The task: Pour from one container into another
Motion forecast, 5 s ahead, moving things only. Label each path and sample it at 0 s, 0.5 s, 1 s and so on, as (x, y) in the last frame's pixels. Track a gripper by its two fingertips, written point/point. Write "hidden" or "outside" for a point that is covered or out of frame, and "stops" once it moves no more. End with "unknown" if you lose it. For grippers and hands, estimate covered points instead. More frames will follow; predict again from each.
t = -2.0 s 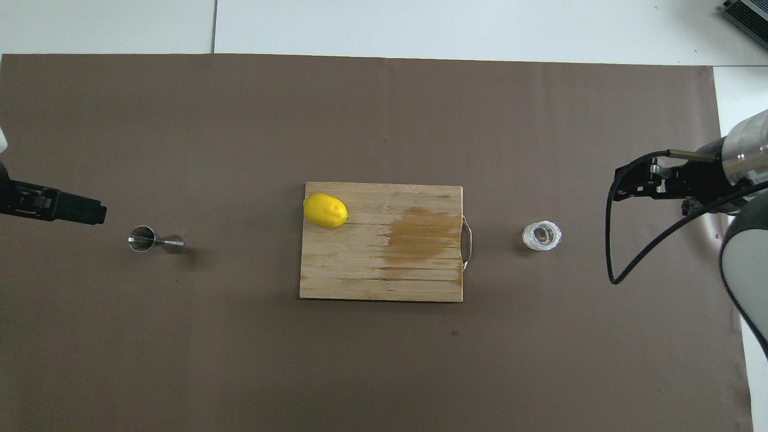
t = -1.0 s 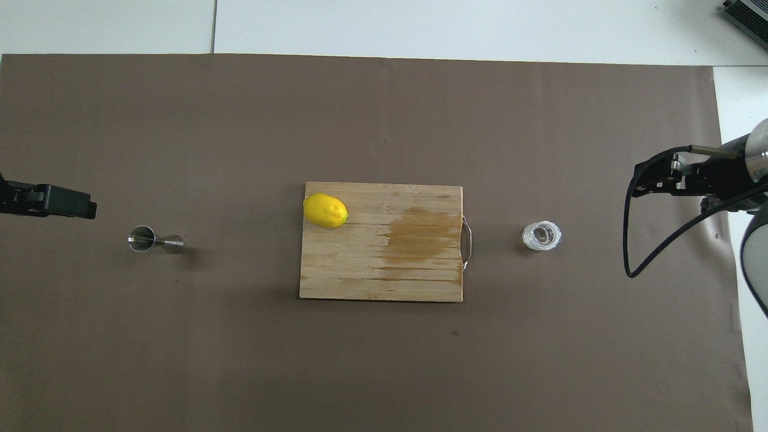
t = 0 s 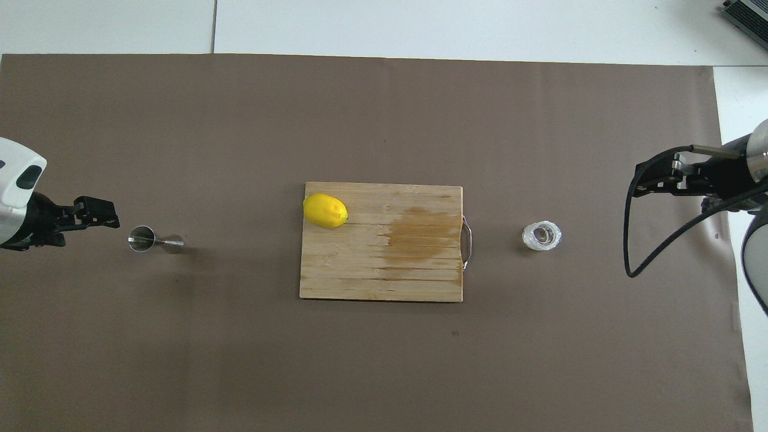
steel jigger: (156, 241) (156, 241) (156, 241) (156, 241) (156, 241) (156, 241) (156, 241) (156, 241) (156, 241) (156, 236) (163, 223)
robot's left gripper: (111, 220)/(59, 238) (135, 226)/(94, 253) (152, 223)/(114, 251) (151, 219)/(121, 256) (151, 209)/(135, 254) (151, 211)/(139, 256) (152, 211)/(141, 256) (154, 215)/(144, 251) (154, 219)/(147, 247) (154, 224)/(149, 242) (155, 207)/(149, 226)
robot's right gripper: (704, 204)/(638, 189) (715, 203)/(649, 190) (711, 200)/(644, 194) (705, 209)/(639, 203) stops

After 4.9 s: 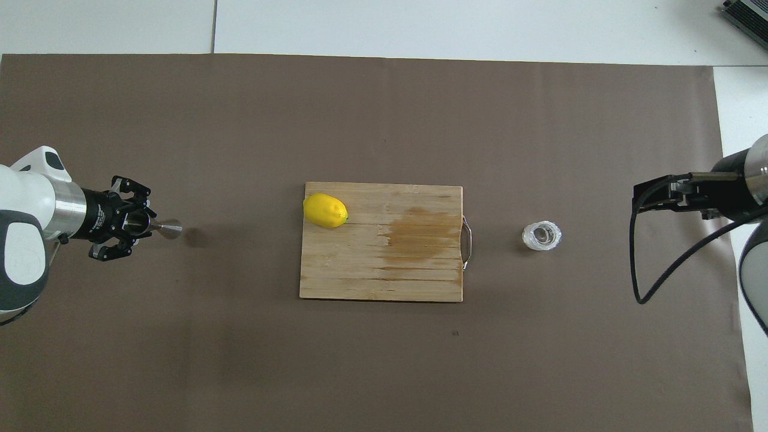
steel jigger: (152, 224) (194, 220) (281, 232) (335, 233) hidden hidden hidden hidden hidden hidden (414, 238)
robot's left gripper: (152, 212)/(146, 231) (198, 206)/(191, 225) (288, 222)/(283, 242) (342, 215)/(339, 236) (373, 216)/(370, 236) (393, 211)/(391, 229) (406, 212)/(403, 231) (414, 221)/(411, 238) (414, 220)/(411, 243) (414, 207)/(407, 252) (406, 204)/(394, 252)
robot's right gripper: (703, 210)/(638, 205) (703, 210)/(638, 204) (701, 211)/(636, 206) (697, 216)/(632, 214) (684, 212)/(624, 220) (668, 213)/(618, 240) (649, 208)/(616, 250) (621, 207)/(604, 255) (606, 214)/(598, 261) (596, 216)/(591, 263) (595, 222)/(594, 269)

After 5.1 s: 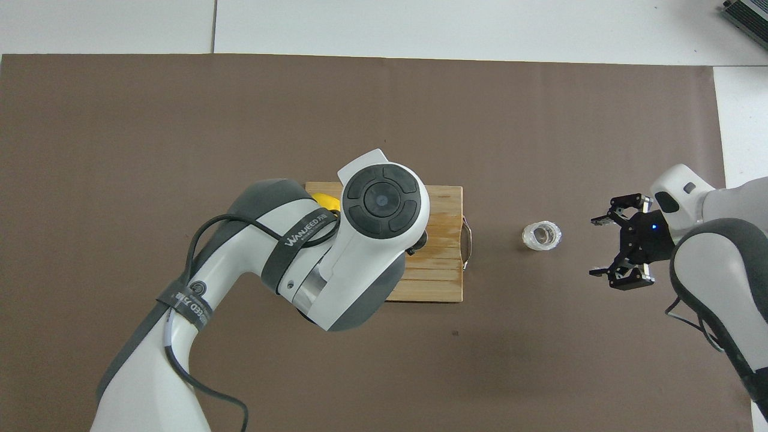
small clear glass: (541, 236) (541, 236) (541, 236) (541, 236) (541, 236) (541, 236) (541, 236) (541, 236) (540, 233) (530, 224) (510, 215)
robot's left gripper: (401, 201)/(388, 250) (365, 184)/(344, 235) (307, 172)/(273, 222) (256, 188)/(211, 230) (221, 187)/(169, 222) (180, 188)/(121, 209) (141, 197)/(79, 194) (118, 199)/(52, 190) stops
robot's right gripper: (594, 224)/(593, 271) (587, 225)/(589, 271) (577, 217)/(578, 261) (564, 216)/(564, 257) (547, 217)/(547, 257) (539, 217)/(539, 258) (536, 218)/(537, 258) (535, 220)/(535, 252) (533, 224)/(533, 246) (522, 214)/(521, 237) (502, 205)/(501, 229)

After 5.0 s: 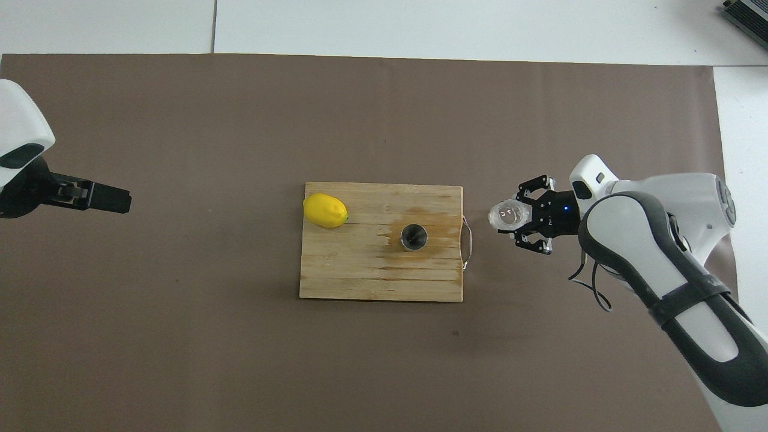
small clear glass: (509, 215) (503, 210) (497, 212) (495, 213) (491, 215) (481, 214) (470, 213) (461, 211) (455, 217) (447, 221) (436, 224)
robot's right gripper: (502, 205)/(501, 229) (498, 200)/(496, 225) (491, 202)/(490, 227) (491, 202)/(490, 227) (488, 203)/(486, 228) (479, 206)/(479, 231) (467, 201)/(468, 227) (462, 198)/(463, 224) (457, 203)/(459, 230) (450, 209)/(454, 235) (442, 208)/(447, 234)

